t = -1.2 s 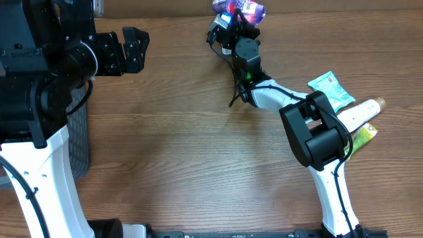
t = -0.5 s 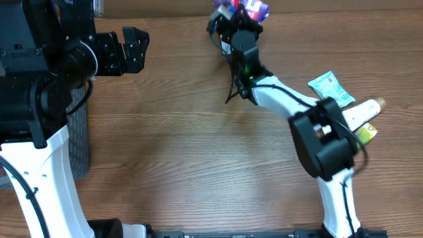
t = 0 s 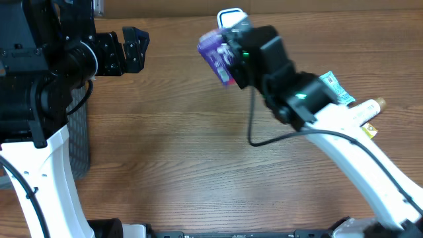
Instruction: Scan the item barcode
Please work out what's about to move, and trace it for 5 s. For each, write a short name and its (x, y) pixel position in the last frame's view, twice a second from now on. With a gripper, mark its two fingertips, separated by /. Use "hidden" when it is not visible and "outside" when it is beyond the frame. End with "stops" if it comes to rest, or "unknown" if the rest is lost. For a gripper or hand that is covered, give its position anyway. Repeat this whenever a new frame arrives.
purple package: (221, 56) (322, 84) (358, 103) (355, 110) (357, 110) stops
robot's right gripper: (243, 50)/(243, 50) (361, 79)/(361, 79) (375, 111)/(376, 112) (371, 100)/(391, 121) (377, 112)/(415, 136) (378, 121)/(418, 143) (350, 118)/(396, 119) (323, 129)/(362, 126) (314, 134)/(350, 131) stops

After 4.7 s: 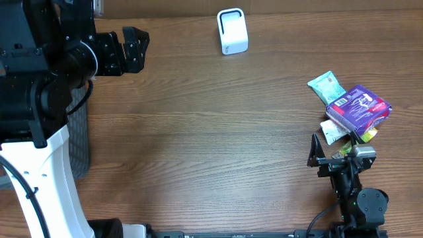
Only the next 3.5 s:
robot's left gripper: (100, 40)/(144, 38) (98, 40)/(143, 38) (122, 49)/(168, 59) (132, 105)/(172, 116) (139, 130)/(175, 140) (140, 136)/(175, 145) stops

